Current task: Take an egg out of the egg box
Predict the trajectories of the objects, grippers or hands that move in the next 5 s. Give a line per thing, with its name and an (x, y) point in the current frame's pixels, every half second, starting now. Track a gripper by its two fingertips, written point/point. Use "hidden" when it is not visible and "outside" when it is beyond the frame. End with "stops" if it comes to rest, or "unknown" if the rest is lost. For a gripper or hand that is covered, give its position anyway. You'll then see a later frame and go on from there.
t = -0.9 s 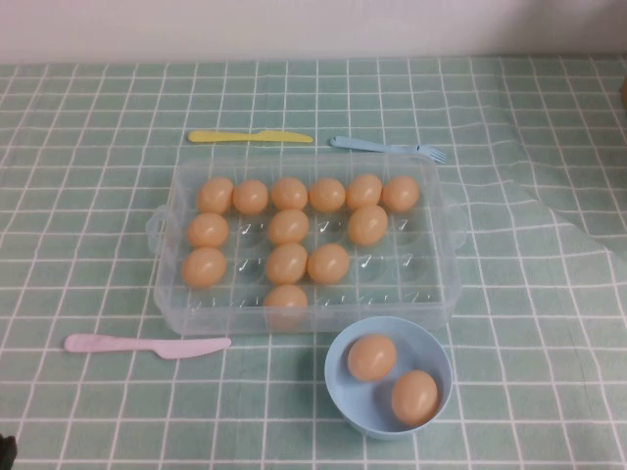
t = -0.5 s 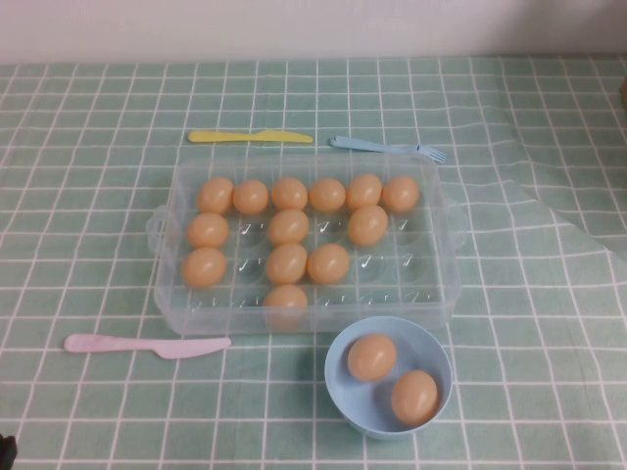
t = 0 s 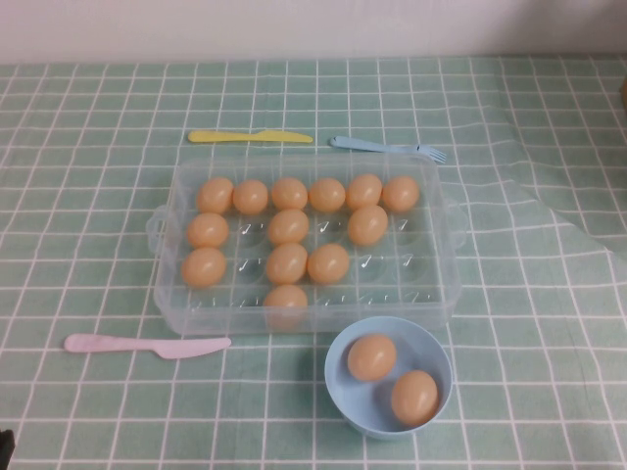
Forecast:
robot's left gripper: outside outside outside (63, 321)/(63, 321) (157, 262)/(157, 262) (197, 251)/(197, 251) (192, 240)/(209, 273) (193, 242)/(210, 274) (193, 247)/(211, 278) (195, 246)/(210, 272) (209, 217)/(226, 246)

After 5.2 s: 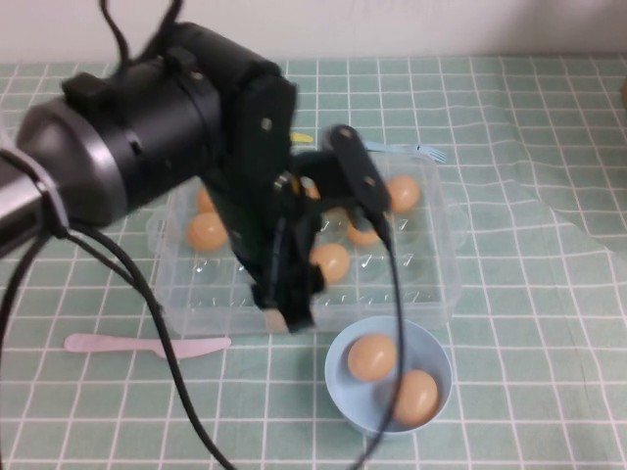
brown egg: hidden hidden (377, 389) (370, 401) stops
robot's left gripper: (279, 262)/(293, 296) (368, 339)/(357, 376) (382, 368)/(368, 402) (390, 367)/(373, 408) (402, 313)/(396, 349) (245, 260)/(245, 261) (197, 265)/(198, 266) (167, 253)/(168, 254) outside outside outside

